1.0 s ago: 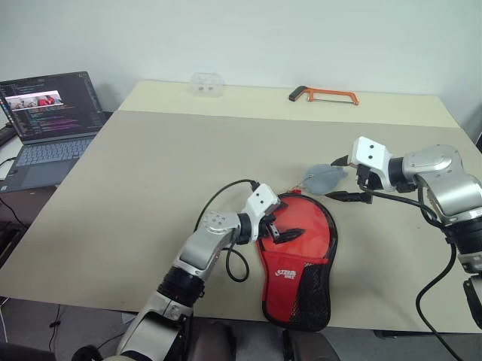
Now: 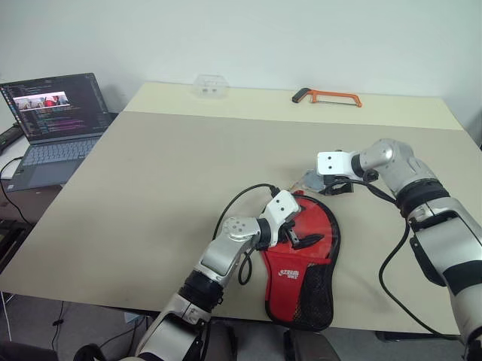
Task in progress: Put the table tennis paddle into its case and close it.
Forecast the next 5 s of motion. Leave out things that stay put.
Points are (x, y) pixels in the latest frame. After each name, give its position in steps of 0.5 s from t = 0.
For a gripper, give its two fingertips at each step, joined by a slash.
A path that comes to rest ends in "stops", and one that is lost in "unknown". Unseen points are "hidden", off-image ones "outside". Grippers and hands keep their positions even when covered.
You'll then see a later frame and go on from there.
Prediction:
blue-gray plush keychain: (322, 180) (350, 190) (384, 205) (407, 254) (387, 305) (381, 332) hidden hidden (382, 359) (374, 324) (363, 307)
red and black paddle case: (301, 260) (304, 261) (307, 263) (307, 262) (304, 267) (303, 272) (304, 275) (305, 277) (307, 275) stops
left gripper: (325, 236)/(306, 208) (327, 238)/(308, 210) (329, 240)/(311, 211) (325, 239)/(307, 211) (319, 238)/(302, 212) (316, 238)/(299, 212) (315, 238)/(299, 213) (314, 238)/(298, 213) (316, 237)/(300, 212) (319, 236)/(302, 211) (286, 219)/(273, 191)
right gripper: (322, 170)/(319, 192) (350, 183)/(350, 199) (385, 196)/(386, 211) (406, 247)/(407, 260) (392, 295)/(386, 310) (384, 320)/(378, 338) outside outside (367, 342)/(393, 359) (359, 250)/(380, 292) (359, 179)/(361, 214)

